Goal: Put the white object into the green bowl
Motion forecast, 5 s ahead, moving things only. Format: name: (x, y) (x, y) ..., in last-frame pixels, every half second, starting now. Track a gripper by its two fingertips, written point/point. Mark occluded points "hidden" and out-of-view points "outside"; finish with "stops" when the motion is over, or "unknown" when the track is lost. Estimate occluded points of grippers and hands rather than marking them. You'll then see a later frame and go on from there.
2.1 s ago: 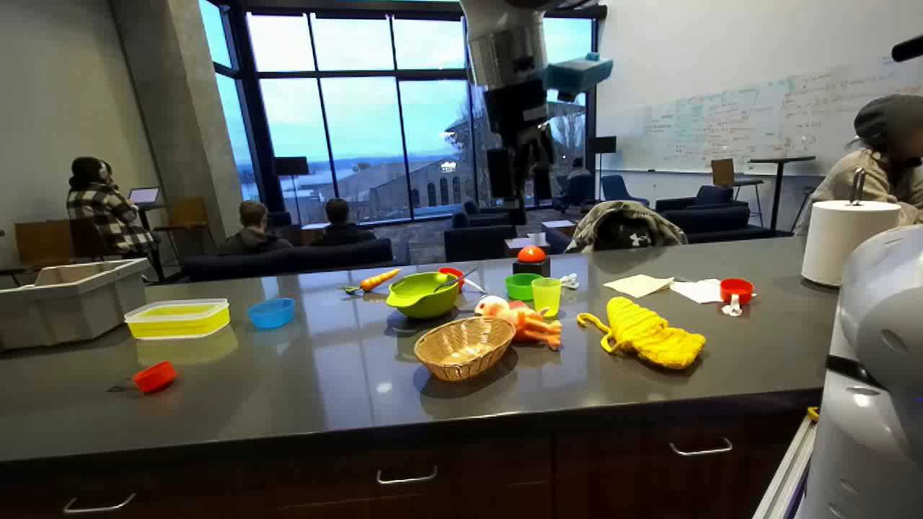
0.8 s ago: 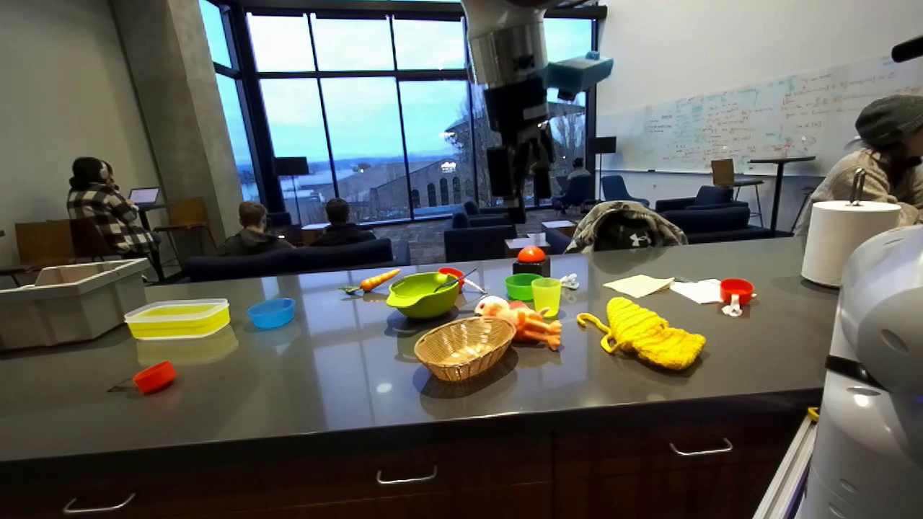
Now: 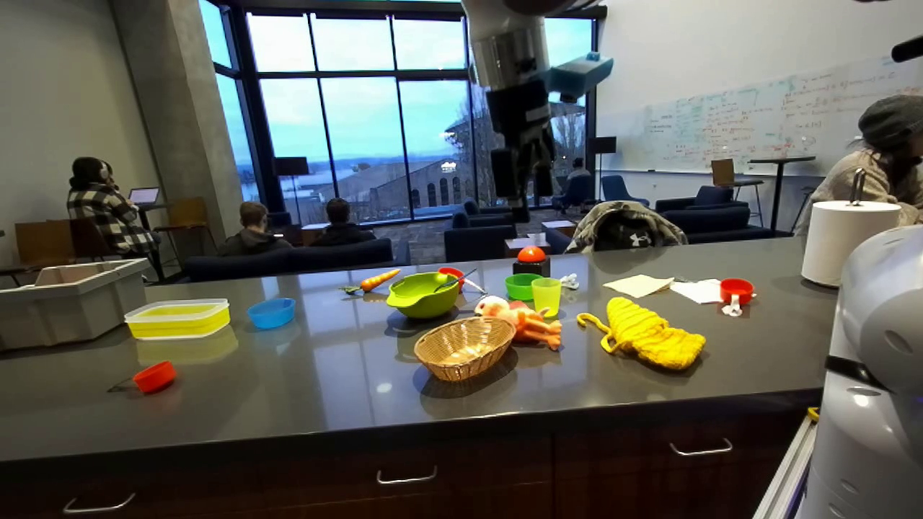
gripper: (542, 199)/(520, 223) (540, 193)/(517, 216) (535, 214)/(511, 235) (574, 254)/(548, 273) (577, 262)/(551, 279) (552, 249)/(526, 267) (549, 234)/(521, 252) (582, 238)/(553, 254) (603, 244)/(574, 255) (584, 243)/(557, 249) (584, 242)/(557, 249)

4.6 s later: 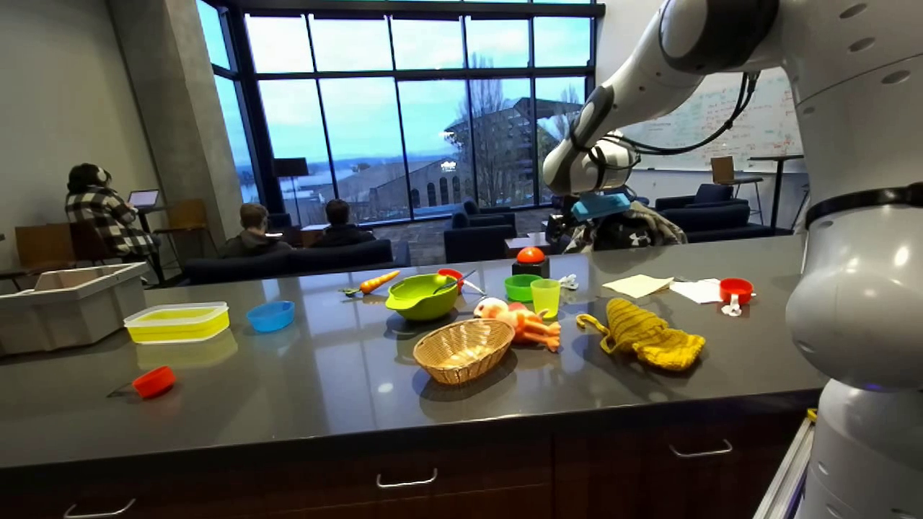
gripper: (583, 243)/(556, 249) (584, 242)/(557, 249) (593, 239)/(566, 247) (587, 239)/(560, 246) (582, 250)/(556, 259) (582, 256)/(556, 264) stops

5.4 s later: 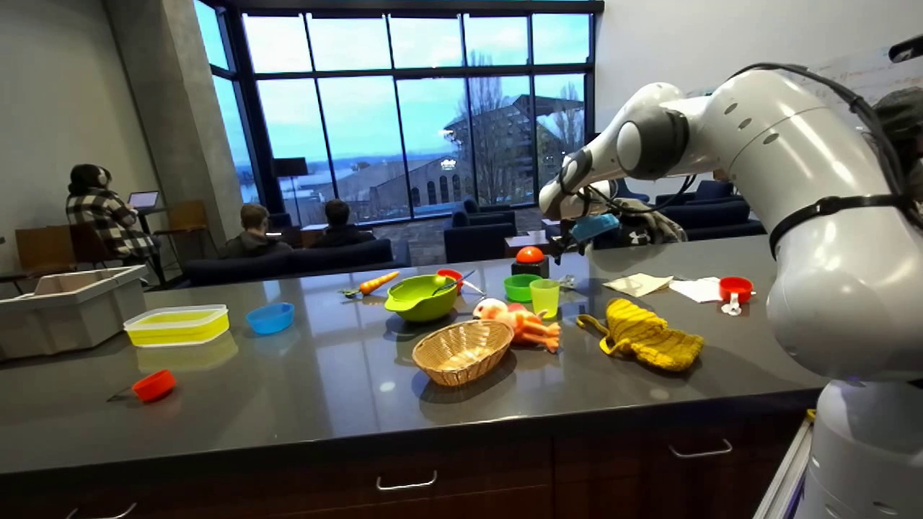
gripper: (580, 255)/(558, 264) (583, 253)/(562, 261) (584, 256)/(563, 263) (578, 259)/(557, 267) (568, 264)/(547, 271) (561, 269)/(540, 276) (560, 272)/(540, 280) (559, 273)/(538, 281) (568, 270)/(546, 278) stops

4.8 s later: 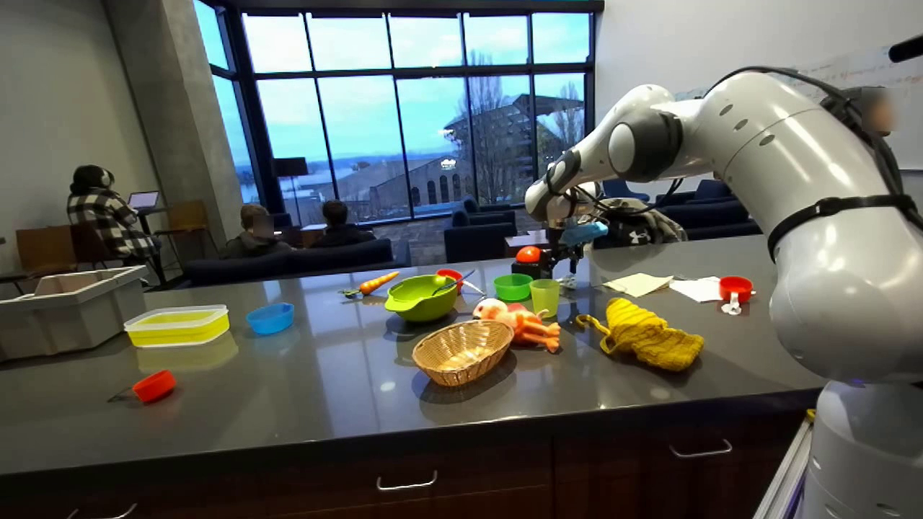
gripper: (571, 273)/(550, 281) (570, 276)/(552, 282) (562, 279)/(558, 280) (561, 280)/(559, 280) (567, 276)/(553, 281) (572, 271)/(549, 279) (601, 272)/(578, 280) (603, 267)/(581, 276) (603, 269)/(582, 278) (605, 268)/(586, 278) (606, 245)/(588, 256)

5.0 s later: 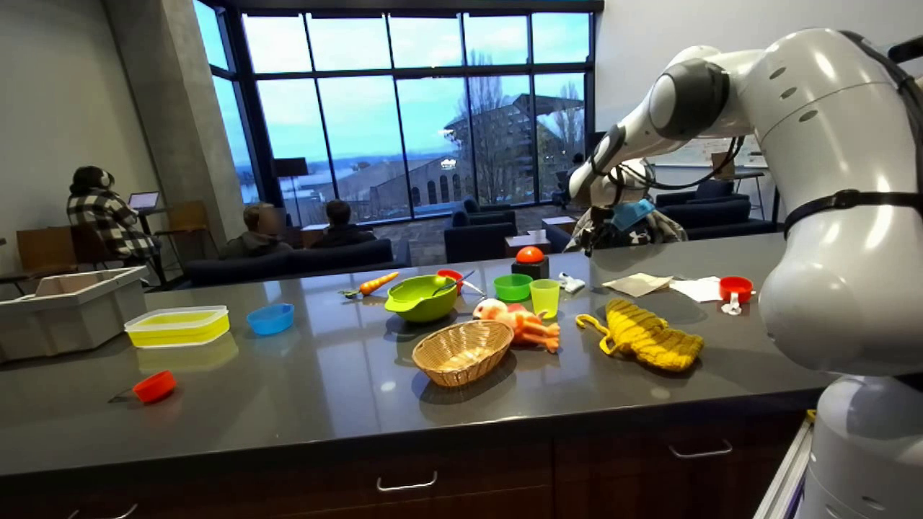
small white toy: (571, 284) (571, 284) (571, 284) (571, 284) (571, 284) (571, 284) (571, 284) (570, 283) (569, 283) (569, 269) (561, 253)
gripper: (606, 245)/(588, 256) (589, 244)/(573, 254) (584, 258)/(569, 269) (580, 261)/(565, 271) (577, 265)/(562, 274) (574, 268)/(559, 276) (571, 271)/(556, 279) (569, 281)/(558, 286) (566, 283)/(561, 286) (567, 270)/(562, 272) (561, 251)/(556, 255)

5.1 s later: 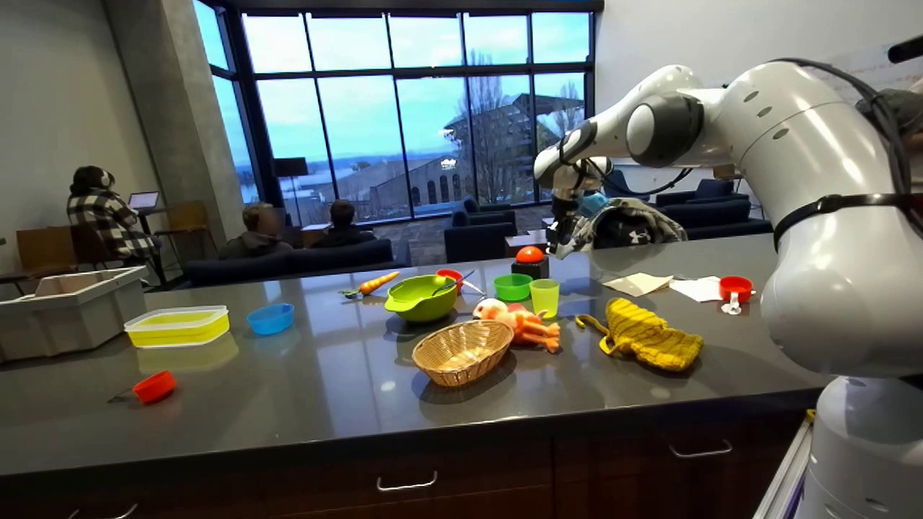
small white toy: (558, 249) (546, 250) (534, 251) (524, 252) (516, 254) (511, 256) (508, 258) (508, 279) stops
gripper: (557, 249)/(553, 253) (546, 250)/(542, 254) (537, 248)/(534, 252) (525, 246)/(523, 250) (518, 251)/(517, 255) (510, 256)/(510, 260) (509, 258)/(509, 262) (510, 253)/(510, 261) (520, 240)/(517, 251) (550, 243)/(545, 250) (557, 246)/(551, 249)

